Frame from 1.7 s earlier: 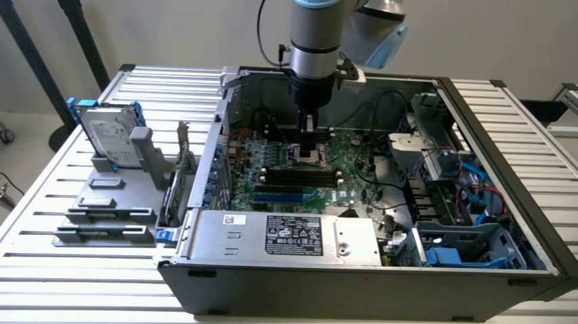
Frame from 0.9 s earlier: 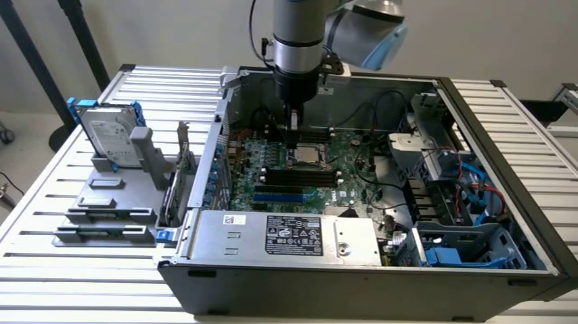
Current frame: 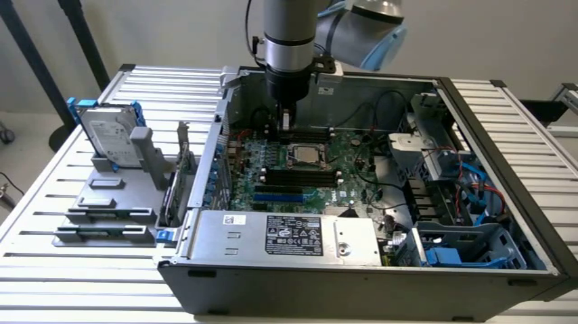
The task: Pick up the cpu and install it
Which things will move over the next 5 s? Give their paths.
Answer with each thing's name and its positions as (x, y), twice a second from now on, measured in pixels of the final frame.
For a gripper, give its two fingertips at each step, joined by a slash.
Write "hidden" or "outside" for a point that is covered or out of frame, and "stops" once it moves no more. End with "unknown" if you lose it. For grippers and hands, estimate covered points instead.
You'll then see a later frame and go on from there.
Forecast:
gripper: (285, 143)/(285, 143) (285, 143)/(285, 143) (285, 143)/(285, 143) (285, 143)/(285, 143) (294, 143)/(294, 142) (305, 141)/(305, 141) (317, 138)/(317, 138) (329, 136)/(329, 135) (341, 134)/(341, 134) (353, 135)/(353, 135) (359, 135)/(359, 135)

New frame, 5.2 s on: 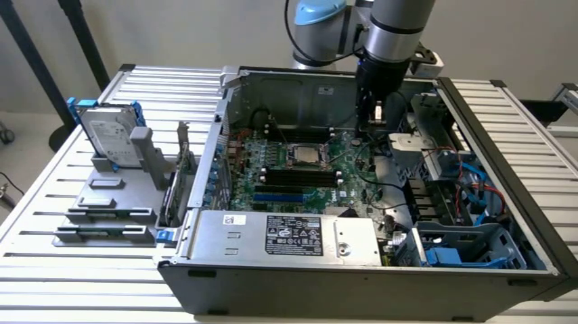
metal CPU socket retention frame: (336, 148) (336, 148) (336, 148) (336, 148) (335, 148) (333, 146) (331, 146) (329, 145) (326, 144) (321, 144) (316, 146)
gripper: (359, 136)/(359, 136) (359, 139)/(359, 139) (358, 142)/(358, 142) (357, 144)/(357, 144) (355, 143)/(355, 143) (349, 142)/(349, 142) (347, 141)/(347, 141) (345, 141)/(345, 141) (340, 141)/(340, 141) (334, 140)/(334, 140) (327, 140)/(327, 140)

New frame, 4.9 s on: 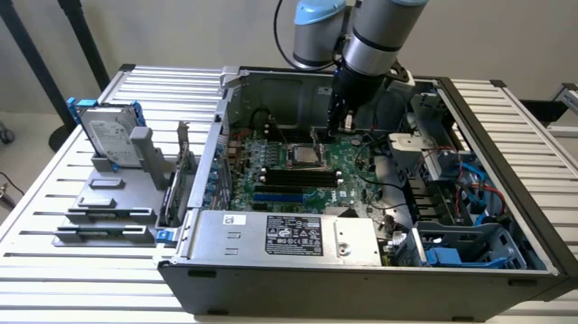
metal CPU socket retention frame: (317, 145) (310, 151) stops
gripper: (329, 140)/(329, 140) (323, 140)/(323, 139) (317, 139)/(317, 139) (311, 138)/(311, 138) (308, 140)/(308, 140) (302, 141)/(302, 141) (295, 140)/(295, 140) (293, 142)/(293, 142) (293, 145)/(293, 144) stops

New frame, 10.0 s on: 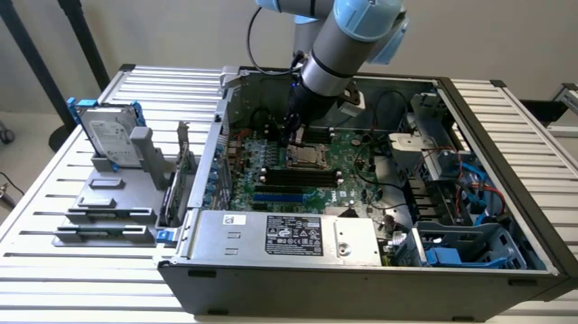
gripper: (282, 145)/(282, 145) (282, 145)/(282, 145) (282, 145)/(282, 145) (282, 145)/(282, 145) (279, 145)/(279, 145) (271, 144)/(271, 144) (267, 138)/(267, 138) (266, 134)/(266, 133) stops

